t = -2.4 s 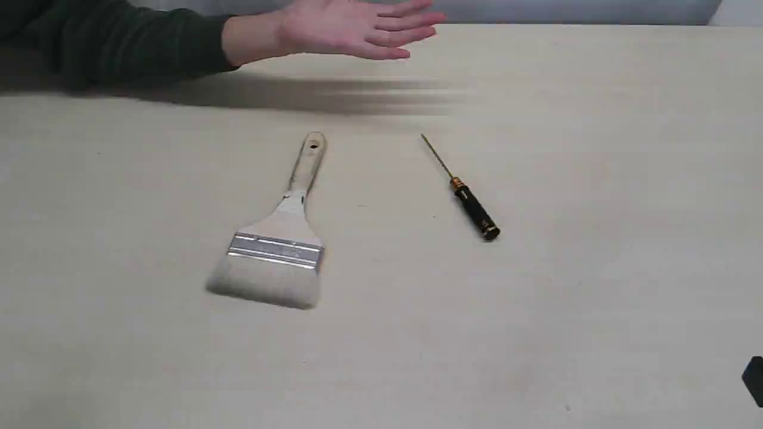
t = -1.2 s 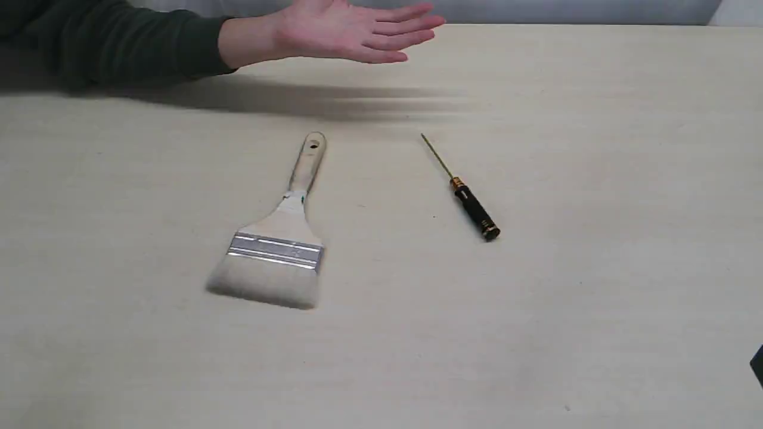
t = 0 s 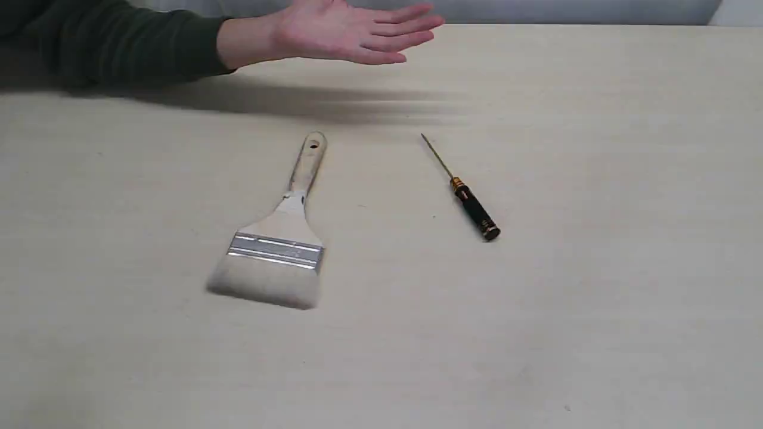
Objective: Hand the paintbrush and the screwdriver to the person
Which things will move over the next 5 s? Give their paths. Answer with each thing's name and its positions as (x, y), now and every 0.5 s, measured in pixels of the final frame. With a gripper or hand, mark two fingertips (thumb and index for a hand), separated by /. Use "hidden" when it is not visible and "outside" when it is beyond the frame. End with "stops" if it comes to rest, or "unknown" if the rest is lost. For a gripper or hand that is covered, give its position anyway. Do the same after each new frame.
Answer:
black-handled screwdriver: (466, 195) (466, 195) (466, 195) (466, 195) (466, 195) (466, 195) (466, 195) (466, 195) (470, 192) (498, 170) (477, 116)
robot's right gripper: outside outside outside (500, 37)/(513, 33) (467, 87)/(504, 76) (454, 155)/(492, 141) (461, 200)/(498, 185) (462, 221)/(498, 206) (473, 217)/(488, 210) (493, 202)/(510, 195) (524, 138)/(543, 131)

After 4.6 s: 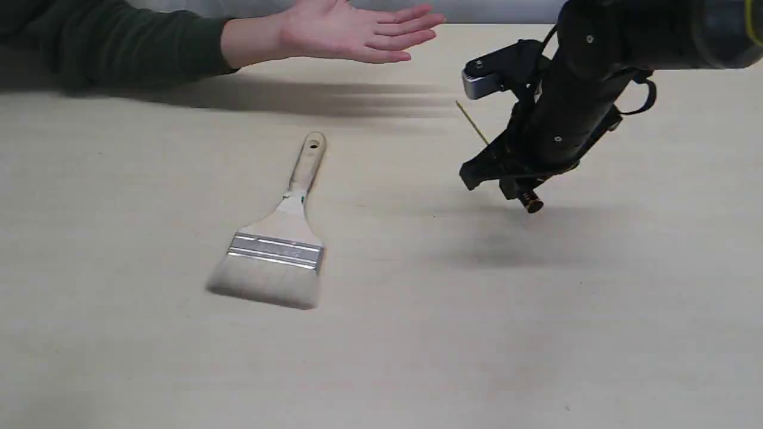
black-handled screwdriver: (504, 164) (470, 104) (436, 43) (407, 10) (388, 20) (380, 26) (372, 18) (354, 7) hidden hidden hidden
person's hand: (345, 0)/(432, 7) (346, 0)/(432, 9) (347, 0)/(432, 11) (347, 0)/(433, 12) (346, 0)/(433, 13) (348, 0)/(425, 13) (348, 0)/(401, 7) (307, 0)/(343, 3) (223, 0)/(256, 2) outside outside
robot's right gripper: (504, 192)/(520, 185) (521, 114)/(541, 107) (433, 18)/(453, 12) (390, 2)/outside (383, 40)/(400, 35) (370, 20)/(411, 9) outside (389, 68)/(434, 50) (372, 156)/(416, 136) (317, 153)/(361, 139) (283, 180)/(326, 173)

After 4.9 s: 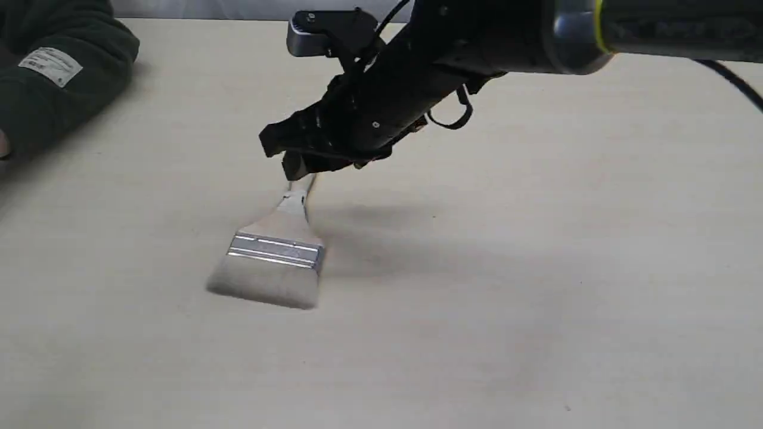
wide wooden paintbrush: (279, 237) (279, 237) (279, 237) (279, 237) (279, 237) (277, 234) (284, 236) (273, 236) (260, 234) (252, 233) (251, 231)
robot's right gripper: (285, 169)/(329, 161) (261, 193)/(304, 189) (276, 205)/(320, 202) (273, 207)/(316, 205) (269, 204)/(313, 205) (262, 201)/(305, 204) (284, 211)/(327, 207) (249, 202)/(294, 199) (264, 208)/(308, 204) (249, 202)/(294, 199) (244, 196)/(289, 197)

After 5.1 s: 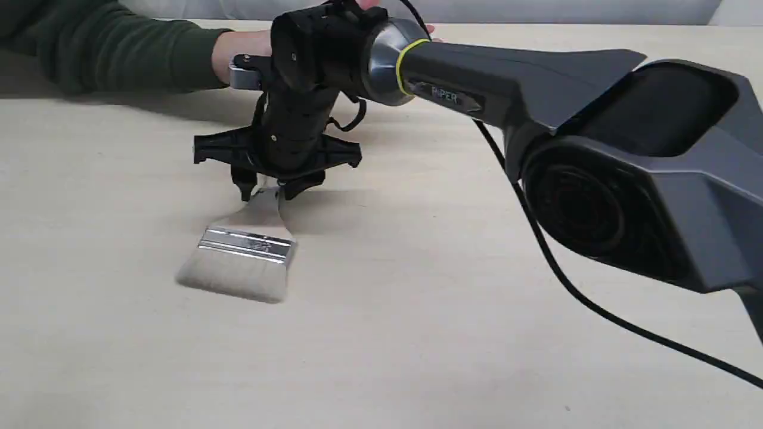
wide wooden paintbrush: (250, 231) (277, 231) (323, 230) (334, 231) (349, 228) (351, 196) (347, 142) (368, 52) (381, 36) (378, 41) (375, 39)
person's hand: (377, 1)/(434, 29) (376, 1)/(434, 29) (374, 1)/(434, 29) (374, 1)/(432, 30) (373, 1)/(432, 32) (371, 1)/(433, 35) (367, 1)/(434, 37) (360, 1)/(435, 35) (358, 0)/(435, 25) stops
robot's right gripper: (245, 195)/(289, 196) (274, 204)/(309, 201) (296, 212)/(328, 203) (298, 213)/(327, 200) (317, 217)/(344, 202) (315, 176)/(344, 161) (315, 114)/(344, 98) (336, 14)/(368, 2) outside outside outside

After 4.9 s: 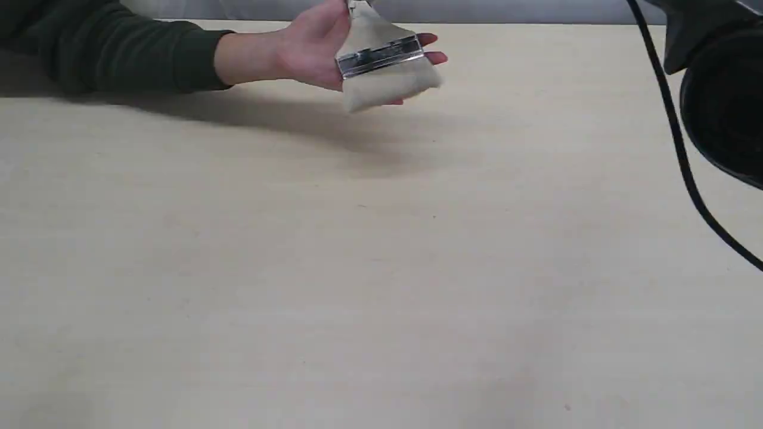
wide wooden paintbrush: (377, 42) (368, 30) (325, 7) hidden hidden hidden hidden hidden hidden hidden hidden
person's hand: (354, 0)/(438, 38) (346, 0)/(416, 13) (310, 0)/(381, 1) (99, 19)/(124, 39) outside outside outside outside outside outside outside
robot's right gripper: outside outside outside (575, 64)/(581, 63) (725, 128)/(730, 126) (752, 196)/(757, 193) outside (703, 265)/(707, 263) (700, 269)/(704, 267) (706, 266)/(710, 263) outside

